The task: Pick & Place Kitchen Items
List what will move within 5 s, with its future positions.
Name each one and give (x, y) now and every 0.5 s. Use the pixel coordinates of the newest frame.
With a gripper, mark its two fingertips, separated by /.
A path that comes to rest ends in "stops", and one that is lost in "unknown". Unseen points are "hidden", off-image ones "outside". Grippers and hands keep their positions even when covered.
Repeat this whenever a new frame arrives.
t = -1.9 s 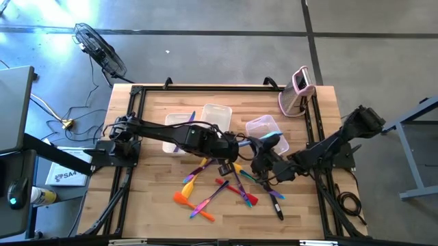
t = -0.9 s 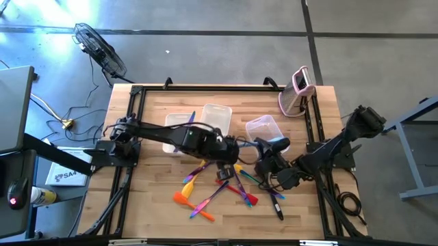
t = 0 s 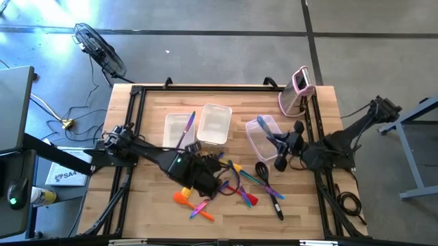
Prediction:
robot's right gripper: (267, 136)/(268, 135) (261, 129)/(262, 128) (263, 126)/(263, 125) (265, 129)/(266, 128) (263, 131)/(264, 130) (260, 133)/(263, 130) (253, 131)/(256, 126) (256, 154)/(253, 146) (258, 168)/(256, 158) (264, 182)/(262, 173) (259, 186)/(256, 177)

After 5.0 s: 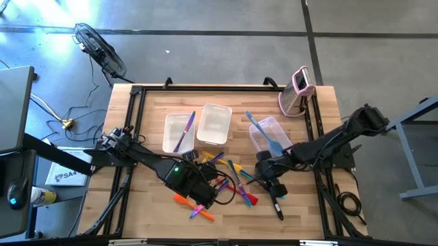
iridescent table knife: (263, 185) (263, 185) (263, 185) (264, 184) (266, 183) (265, 180) (266, 176) (263, 185) (258, 210) (259, 225) (261, 229)
robot's left gripper: (206, 172)/(206, 174) (204, 176)/(205, 178) (202, 189)/(203, 191) (200, 195)/(200, 197) (200, 195)/(201, 197) (200, 195)/(201, 197) (200, 195)/(201, 197) (200, 194)/(201, 197) (209, 187)/(210, 189) (228, 196)/(228, 198) (233, 203)/(233, 206)
robot's right gripper: (259, 186)/(256, 177) (257, 182)/(255, 174) (253, 183)/(251, 175) (254, 182)/(252, 174) (255, 181)/(254, 175) (254, 178)/(254, 177) (256, 175)/(256, 174) (252, 180)/(252, 179) (246, 209)/(245, 208) (252, 241)/(251, 240) (252, 241)/(250, 240)

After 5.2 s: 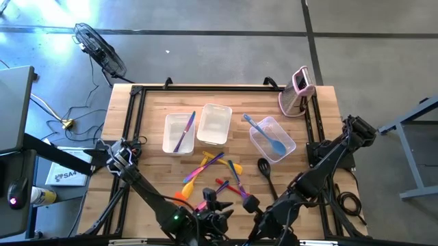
iridescent table knife: (261, 230) hidden hidden hidden hidden hidden hidden hidden hidden (267, 239) (260, 231)
robot's left gripper: (233, 202)/(234, 209) (241, 208)/(242, 224) (256, 226)/(252, 243) (265, 228)/(258, 245) (265, 231)/outside (264, 234)/outside (263, 235)/(258, 244) (260, 240)/outside (266, 219)/(263, 227) (260, 218)/(260, 226) (262, 216)/(263, 224)
robot's right gripper: (252, 241)/(251, 240) outside outside outside outside outside outside outside outside outside (252, 244)/(252, 242)

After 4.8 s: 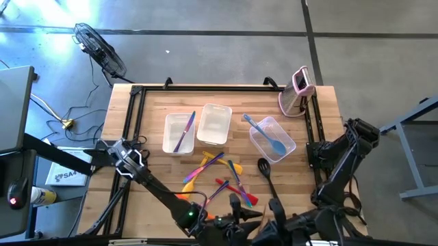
robot's left gripper: (262, 214)/(263, 222) (266, 220)/(267, 228) (269, 219)/(270, 228) (271, 212)/(273, 220) (271, 214)/(271, 215) (271, 213)/(271, 214) (271, 214)/(271, 214) (271, 216)/(271, 217) (270, 217)/(270, 218) (270, 221)/(271, 225) (270, 221)/(270, 230)
robot's right gripper: (253, 245)/(252, 243) (252, 242)/(251, 240) (251, 239)/(250, 237) (247, 233)/(247, 231) (248, 233)/(247, 232) (253, 239)/(252, 236) (253, 239)/(253, 235) (251, 235)/(250, 233) stops

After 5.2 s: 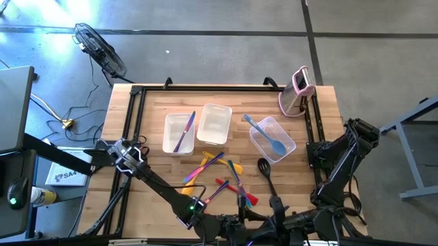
iridescent table knife: (265, 229) (266, 233) (268, 236) hidden hidden hidden hidden (294, 241) (289, 235) (285, 230) hidden
robot's left gripper: (271, 223)/(271, 233) (271, 226)/(271, 235) (270, 228)/(269, 238) (267, 234)/(266, 243) outside (275, 239)/outside (275, 224)/(269, 230) (272, 210)/(263, 215) (274, 202)/(265, 208) (278, 203)/(271, 208) (296, 179)/(293, 188)
robot's right gripper: (249, 238)/(249, 237) (251, 243)/(251, 243) outside outside outside outside outside outside outside outside outside

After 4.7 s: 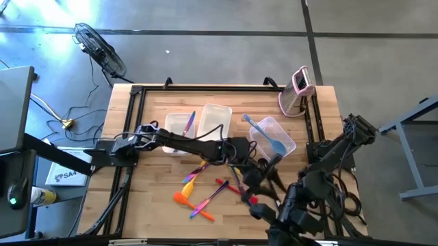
iridescent table knife: hidden hidden hidden (285, 225) (283, 222) (282, 223) (278, 223) (272, 220) (267, 218) stops
robot's left gripper: (287, 195)/(282, 202) (297, 173)/(295, 182) (297, 171)/(296, 181) (296, 178)/(295, 187) (295, 183)/(294, 189) (293, 195)/(291, 201) (293, 196)/(291, 202) (292, 201)/(289, 207) (291, 202)/(289, 208) (291, 203)/(289, 210) (290, 207)/(289, 209)
robot's right gripper: outside outside outside (275, 234)/(275, 234) (278, 228)/(278, 227) (276, 231)/(275, 230) (265, 228)/(265, 227) (264, 224)/(264, 224) (259, 221)/(259, 221) stops

